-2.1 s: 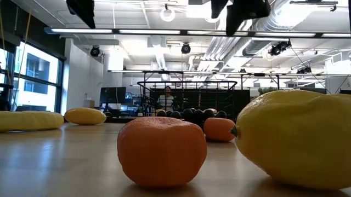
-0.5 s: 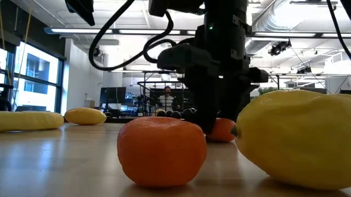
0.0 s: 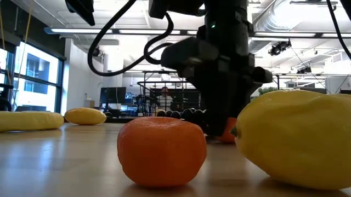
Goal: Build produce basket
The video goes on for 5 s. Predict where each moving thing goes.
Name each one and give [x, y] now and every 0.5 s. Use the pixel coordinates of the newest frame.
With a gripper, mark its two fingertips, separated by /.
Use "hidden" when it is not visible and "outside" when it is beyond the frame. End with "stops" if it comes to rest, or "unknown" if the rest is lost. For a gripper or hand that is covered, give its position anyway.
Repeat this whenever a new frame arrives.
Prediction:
small orange tangerine: [230, 130] [196, 65] [183, 69] [170, 73] [160, 79] [161, 93] [158, 103] [154, 112] [152, 117] stops
robot's left gripper: [94, 25]/[92, 13] [95, 25]/[94, 15] [97, 27]/[98, 18] [99, 28]/[99, 20] [102, 31]/[104, 28] [99, 39]/[104, 38] [97, 42]/[103, 41] [93, 55]/[98, 54] [95, 73]/[97, 72] [92, 93]/[93, 93] [90, 101]/[90, 101]
robot's right gripper: [224, 138]/[236, 137] [183, 64]/[195, 74] [149, 44]/[156, 52] [151, 53]/[156, 59] [156, 80]/[161, 84] [156, 93]/[162, 98] [154, 91]/[164, 99] [162, 70]/[170, 80] [166, 62]/[173, 72] [171, 68]/[179, 77] [172, 70]/[180, 78]

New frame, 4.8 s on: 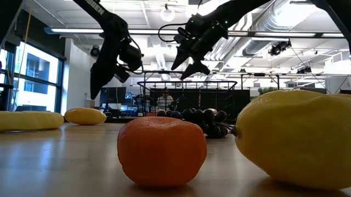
yellow mango: [85, 116] [84, 116] [83, 116] [82, 116] [80, 110] [85, 91] [100, 68] [118, 44] [129, 28] [138, 18] [144, 12]
robot's left gripper: [92, 98]/[92, 98] [89, 105]/[89, 105] [85, 114]/[85, 115] [84, 116]/[84, 116] [80, 111]/[80, 110] [86, 91]/[89, 91] [102, 68]/[107, 65] [121, 44]/[125, 37] [131, 31]/[134, 21] [143, 18]/[145, 5] [148, 14]/[151, 2]
robot's right gripper: [172, 70]/[180, 78] [172, 70]/[180, 78] [173, 70]/[181, 79] [174, 71]/[182, 79] [173, 61]/[180, 70] [173, 48]/[179, 59] [167, 39]/[173, 53] [153, 18]/[160, 36] [145, 12]/[153, 30] [141, 8]/[150, 24] [141, 6]/[149, 21]

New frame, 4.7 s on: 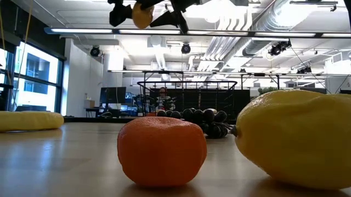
yellow mango: [143, 15] [145, 10] [147, 5] [147, 4] [148, 7] [167, 34] [186, 59] [196, 79] [197, 94] hidden hidden
robot's left gripper: [144, 17]/[147, 5] [150, 12]/outside [151, 8]/outside [152, 6]/outside [151, 14]/outside [147, 19]/[154, 8] [141, 23]/[149, 16] [141, 21]/[148, 17] [141, 22]/[148, 18] [141, 23]/[147, 19] [137, 25]/[143, 21]
robot's right gripper: [141, 7]/[149, 23] [142, 5]/[150, 20] outside/[148, 13] outside/[146, 8] [144, 2]/[148, 14] [158, 29]/[163, 39] [185, 62]/[193, 66] [191, 81]/[202, 84] [192, 97]/[203, 99] [189, 98]/[206, 101] [185, 78]/[202, 83]

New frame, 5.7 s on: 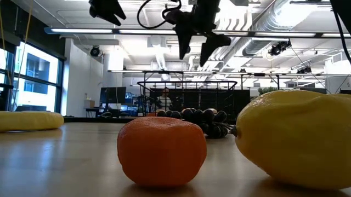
yellow lemon: [302, 139] [302, 139] [302, 139] [302, 139] [302, 139] [302, 139] [302, 139] [302, 139] [302, 139] [291, 137] [280, 135]
robot's left gripper: [121, 25]/[125, 19] [125, 19]/[126, 6] [123, 0]/outside outside outside outside outside outside outside outside outside
robot's right gripper: [182, 60]/[200, 66] [196, 40]/[211, 46] [216, 5]/[229, 15] [239, 3]/[251, 12] [254, 12]/[267, 22] outside outside outside outside/[253, 54] outside/[283, 130] [306, 143]/[283, 143]

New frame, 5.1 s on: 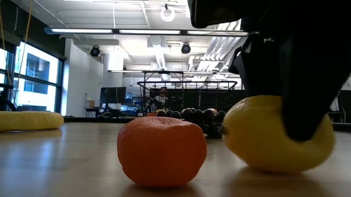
yellow lemon: [278, 134] [207, 86] [180, 62] [177, 65] [176, 81] [175, 95] hidden hidden hidden hidden hidden
robot's left gripper: outside outside [114, 6]/outside [128, 19]/[127, 10] [138, 32]/[140, 33] [144, 35]/[146, 35] [145, 36]/[145, 33] [142, 30]/[144, 18] [140, 6]/outside outside outside
robot's right gripper: [292, 141]/[274, 141] [204, 80]/[202, 85] [180, 59]/[181, 62] [171, 62]/[175, 63] [172, 84]/[178, 85] [169, 97]/[179, 100] [170, 92]/[181, 96] [183, 56]/[194, 63] [195, 26]/[205, 34] [195, 15]/[206, 25] [194, 8]/[206, 19]

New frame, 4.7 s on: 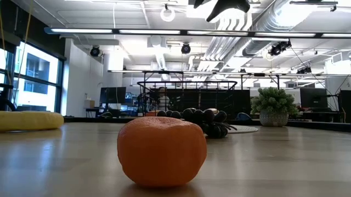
orange tangerine: [162, 152] [162, 152] [162, 152] [162, 152] [161, 152] [158, 152] [171, 123] [188, 75] [181, 61] [163, 71] [156, 86]
robot's left gripper: outside outside outside [198, 78]/[106, 65] [190, 150]/[102, 191] [187, 150]/[139, 173] [185, 131]/[170, 135] [202, 73]/[201, 69] [182, 48]/[184, 46] [163, 70]/[164, 70] [157, 84]/[157, 85]
robot's right gripper: [195, 10]/[206, 21] [193, 7]/[206, 19] [193, 1]/[206, 15] outside/[206, 12] outside/[207, 12] outside/[207, 12] outside/[211, 10] outside/[226, 2] outside/[232, 1] outside/[233, 1] [236, 11]/[249, 20]

